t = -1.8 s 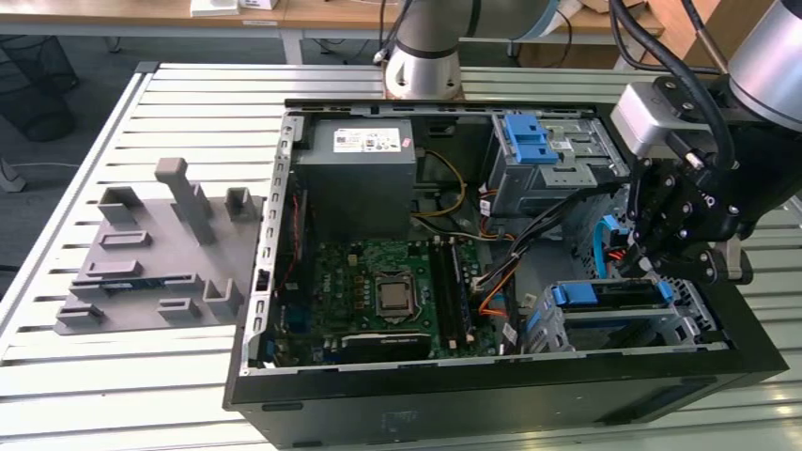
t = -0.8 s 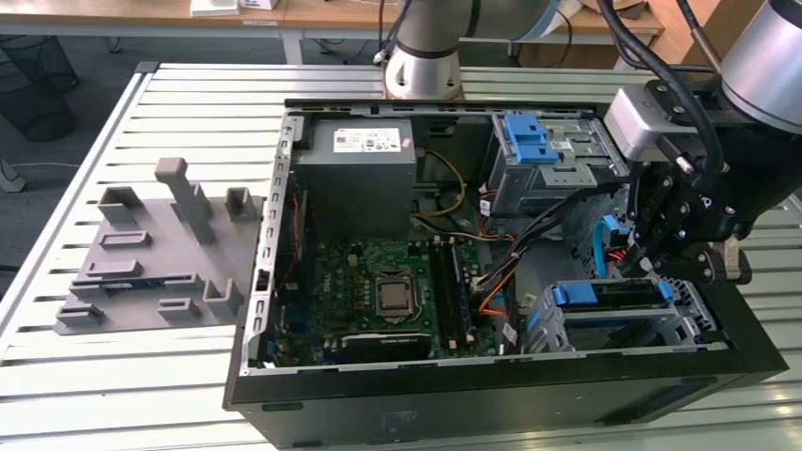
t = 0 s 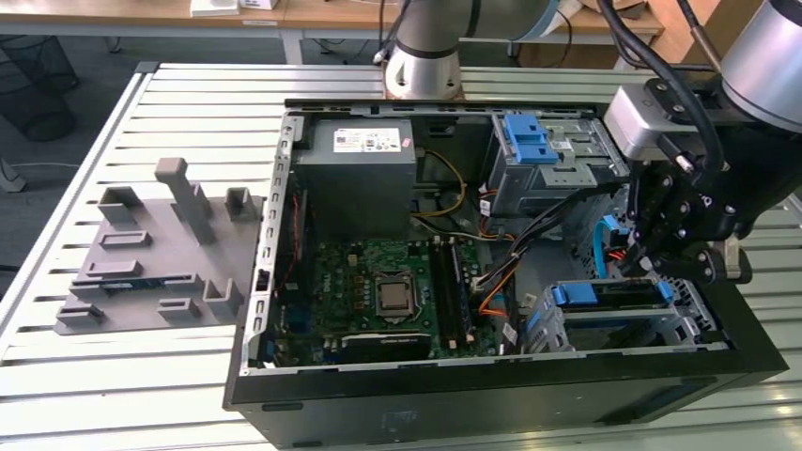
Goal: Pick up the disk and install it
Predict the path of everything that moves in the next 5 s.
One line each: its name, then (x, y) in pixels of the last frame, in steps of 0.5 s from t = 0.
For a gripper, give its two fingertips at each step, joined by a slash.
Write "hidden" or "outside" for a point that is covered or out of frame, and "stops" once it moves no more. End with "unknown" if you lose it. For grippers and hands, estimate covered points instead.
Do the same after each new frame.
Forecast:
gripper: (632, 271)/(632, 272) (635, 267)/(635, 268) (630, 266)/(630, 267) (631, 263)/(631, 264) (634, 257)/(634, 257) (632, 252)/(632, 253) (632, 244)/(632, 245) (627, 235)/(628, 236) (624, 229)/(624, 230) stops

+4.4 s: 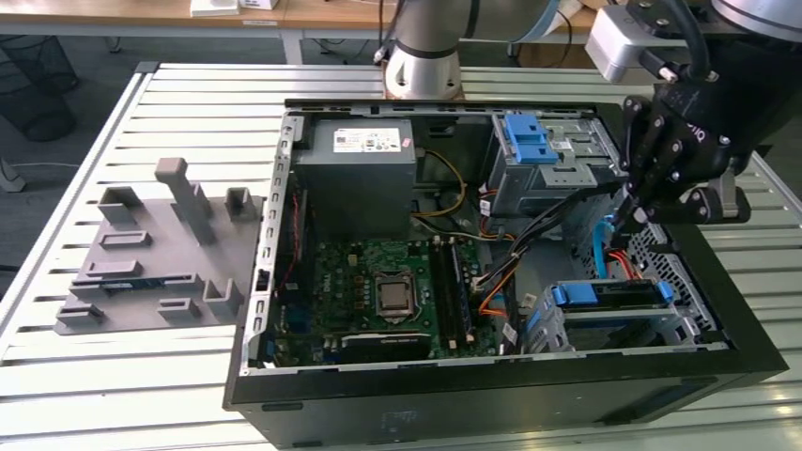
gripper: (625, 228)/(625, 228) (626, 226)/(627, 227) (626, 227)/(627, 229) (623, 224)/(629, 237) (613, 229)/(619, 241) (613, 229)/(619, 242) (614, 230)/(620, 243) (615, 239)/(618, 244) (612, 236)/(615, 241) stops

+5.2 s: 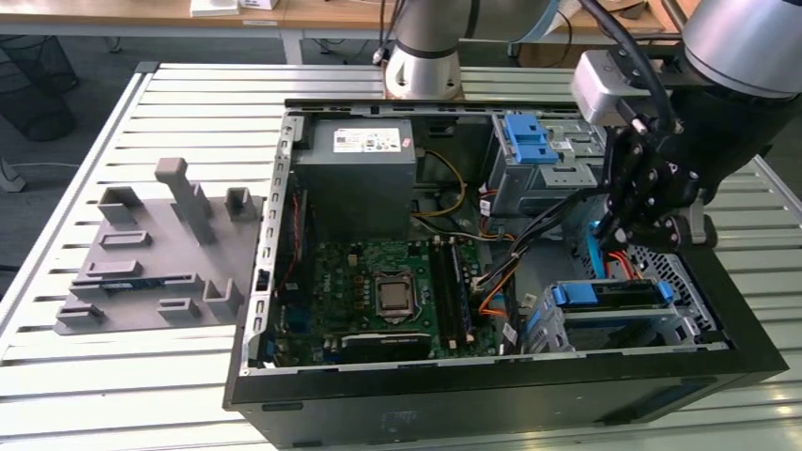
gripper: (606, 239)/(608, 245) (605, 244)/(608, 250) (607, 252)/(609, 258) (607, 253)/(609, 259) (607, 253)/(609, 259) (610, 253)/(612, 259) (610, 259)/(613, 265) (610, 265)/(612, 270) (613, 266)/(616, 272) (614, 270)/(617, 276) (615, 273)/(618, 279)

